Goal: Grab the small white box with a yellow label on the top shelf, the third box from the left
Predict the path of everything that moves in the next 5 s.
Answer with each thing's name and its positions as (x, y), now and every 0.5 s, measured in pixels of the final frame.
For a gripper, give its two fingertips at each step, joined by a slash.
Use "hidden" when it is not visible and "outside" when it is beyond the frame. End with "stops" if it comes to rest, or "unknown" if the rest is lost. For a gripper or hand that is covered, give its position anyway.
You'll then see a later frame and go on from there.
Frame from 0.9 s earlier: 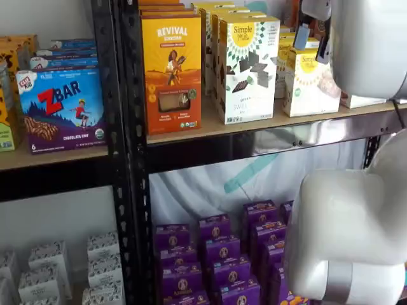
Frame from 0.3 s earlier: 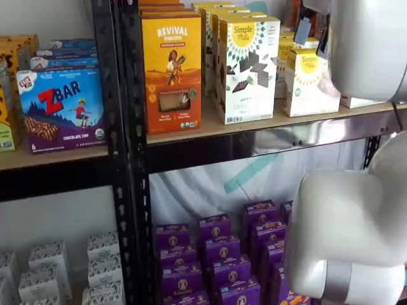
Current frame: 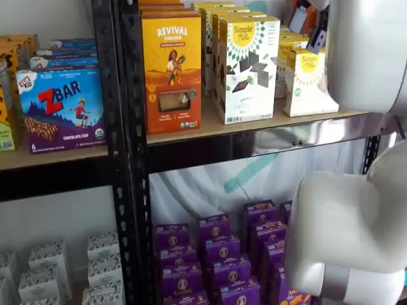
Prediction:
robot gripper: (294, 30)/(312, 51) (293, 25)/(308, 48) (293, 26)/(308, 51) (293, 28)/(309, 50) (293, 31)/(310, 50) (294, 36)/(311, 53) (294, 44)/(313, 60) (296, 50)/(314, 67) (297, 55)/(316, 72) (297, 58)/(315, 77) (296, 59)/(312, 78)

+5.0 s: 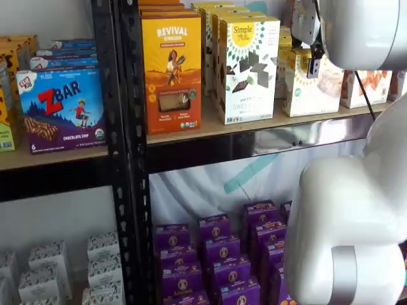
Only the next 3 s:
robot gripper: (296, 59)/(312, 78) (298, 62)/(309, 78) (299, 63)/(309, 76) (301, 64)/(308, 75) (302, 65)/(308, 74) stops

